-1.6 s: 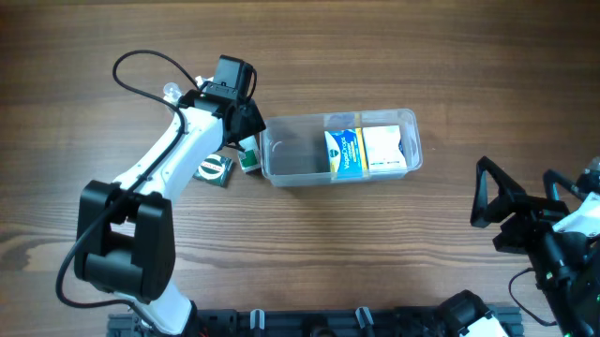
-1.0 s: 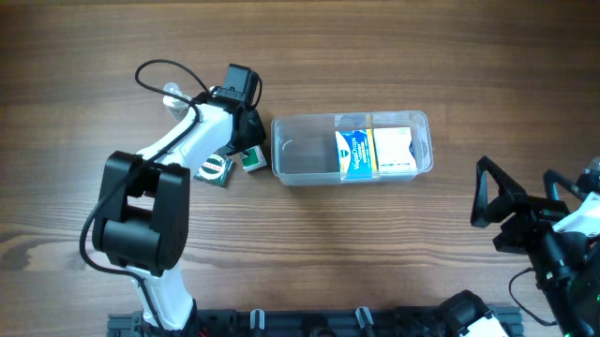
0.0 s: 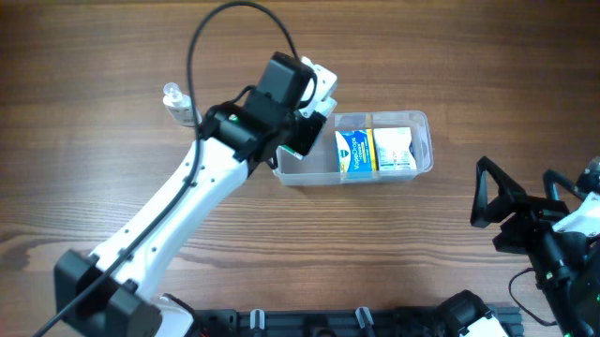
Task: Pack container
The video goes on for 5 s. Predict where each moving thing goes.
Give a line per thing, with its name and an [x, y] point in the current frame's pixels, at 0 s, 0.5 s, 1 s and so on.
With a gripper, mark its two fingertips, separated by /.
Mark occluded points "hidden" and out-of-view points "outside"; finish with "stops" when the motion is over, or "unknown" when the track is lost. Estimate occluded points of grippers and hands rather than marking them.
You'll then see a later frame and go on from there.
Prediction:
clear plastic container: [352, 148] [352, 148] [352, 148] [352, 149] [351, 152] [347, 147] [343, 142] [339, 139] stops
long white and green box: [304, 137] [306, 146] [309, 153] [310, 156] [311, 162] [307, 155] [302, 148] [298, 142] stops
robot's left gripper: [301, 112]/[319, 124] [302, 126]/[312, 140] [313, 145]/[316, 148] [317, 160]/[321, 164] [313, 170]/[316, 173] [302, 153]/[311, 159] [305, 131]/[309, 133] [245, 146]/[245, 146] [198, 160]/[235, 153] [199, 174]/[238, 168] [189, 167]/[227, 172]

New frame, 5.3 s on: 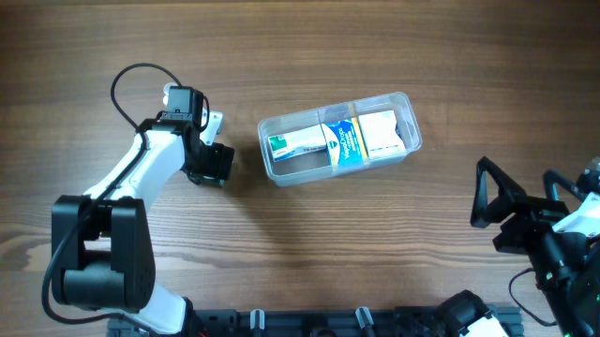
robot's left gripper: [192, 160]/[227, 168] [200, 166]/[233, 175] [207, 174]/[226, 178] [235, 122]/[259, 128] [304, 128]/[328, 130] [328, 125]/[351, 126] [331, 123]/[356, 124] [323, 109]/[356, 109] [326, 113]/[353, 113] [243, 85]/[288, 82] [135, 79]/[176, 64]

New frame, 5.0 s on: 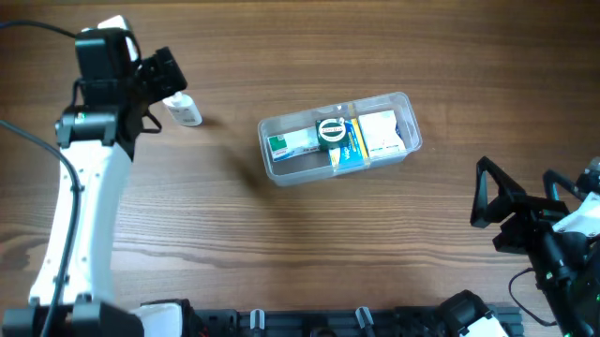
small white bottle: [183, 106] [183, 106] [183, 106] [189, 108] [200, 112] [238, 129] [278, 145] [304, 154] [308, 154] [312, 154] [312, 156]
robot's left gripper: [133, 78]/[175, 63] [162, 90]/[197, 83] [168, 93]/[191, 91] [173, 90]/[183, 90] [192, 93]/[204, 94] [217, 111]/[231, 111] [287, 122]/[299, 123] [302, 135]/[313, 135] [300, 133]/[320, 134] [293, 133]/[319, 135] [148, 143]/[214, 138]

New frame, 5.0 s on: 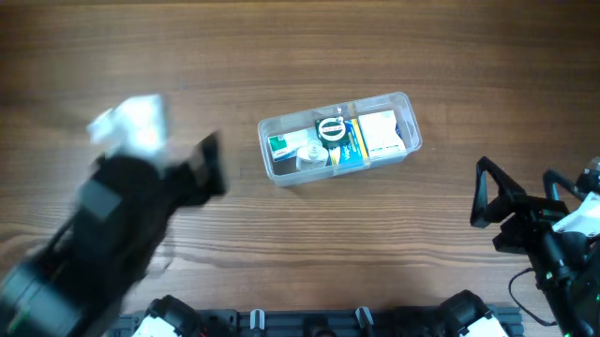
robot's left gripper: [148, 143]/[214, 138] [104, 202]/[160, 181] [113, 181]/[163, 154] [88, 162]/[116, 128] [131, 187]/[147, 162] [140, 194]/[155, 170] stops
robot's right gripper: [483, 161]/[546, 171] [483, 161]/[546, 171] [483, 161]/[546, 171] [483, 161]/[546, 171] [483, 161]/[546, 171] [483, 161]/[546, 171] [483, 161]/[546, 171] [483, 161]/[546, 171] [483, 164]/[547, 176] [472, 109]/[522, 135] [477, 145]/[510, 172]

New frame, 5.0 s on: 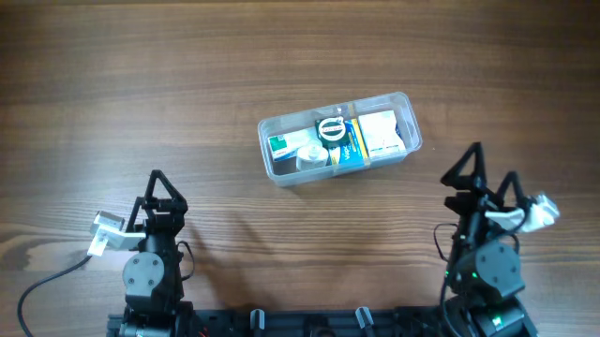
robot's right gripper: [477, 145]/[510, 172] [504, 160]/[536, 184] [463, 160]/[521, 165] [445, 166]/[499, 167] [439, 171]/[491, 172] stops

